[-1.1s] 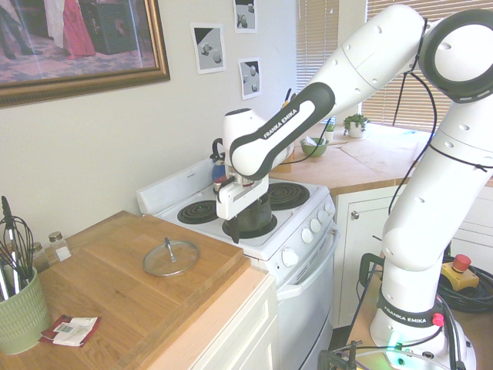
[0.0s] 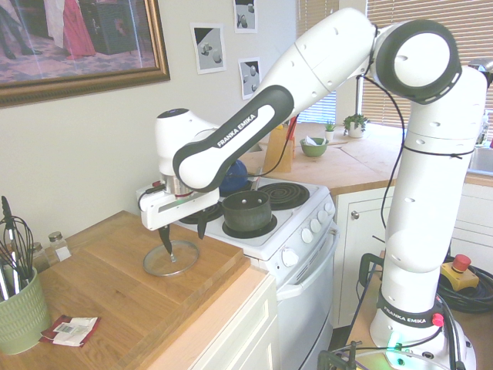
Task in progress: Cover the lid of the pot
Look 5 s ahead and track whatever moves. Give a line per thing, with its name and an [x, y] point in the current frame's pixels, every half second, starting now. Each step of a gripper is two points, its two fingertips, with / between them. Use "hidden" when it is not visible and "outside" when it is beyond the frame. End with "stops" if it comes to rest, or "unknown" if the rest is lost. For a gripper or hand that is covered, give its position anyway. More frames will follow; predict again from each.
glass pot lid: [171, 257] [171, 257] [171, 257] [171, 257] [171, 257] [170, 248] [167, 234] [204, 213] [241, 192] [248, 193] [249, 195]
robot gripper: [170, 254]/[201, 239] [151, 250]/[186, 241] [153, 252]/[183, 244] [157, 252]/[180, 246] [164, 252]/[175, 249] [165, 241]/[171, 240] [163, 224]/[169, 223] [200, 202]/[206, 201] [237, 180]/[242, 180] [243, 182]/[249, 183] [245, 185]/[251, 185]

